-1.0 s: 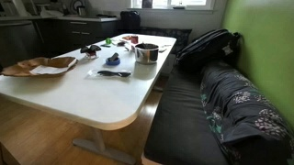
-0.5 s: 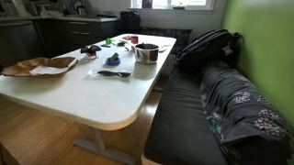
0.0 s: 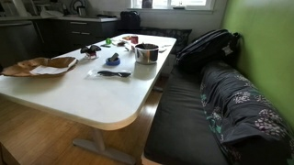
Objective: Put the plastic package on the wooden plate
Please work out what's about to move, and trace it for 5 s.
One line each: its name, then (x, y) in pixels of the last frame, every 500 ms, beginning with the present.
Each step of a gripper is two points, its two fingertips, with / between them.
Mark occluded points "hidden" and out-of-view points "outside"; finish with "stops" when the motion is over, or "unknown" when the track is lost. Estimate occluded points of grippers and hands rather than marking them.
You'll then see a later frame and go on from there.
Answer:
clear plastic package with black cutlery: (110, 74) (110, 74) (110, 74) (110, 74) (110, 74) (108, 71) (103, 66) (95, 61) (52, 49) (32, 52) (42, 70)
gripper: (38, 1)/outside (86, 7)/outside (110, 38)/(112, 28) (106, 41)/(109, 33) (106, 69)/(108, 61) (113, 76)/(114, 69) (118, 76)/(118, 73) (103, 62)/(103, 61) (63, 51)/(62, 50) (48, 54)/(46, 53) (50, 53)/(44, 47)

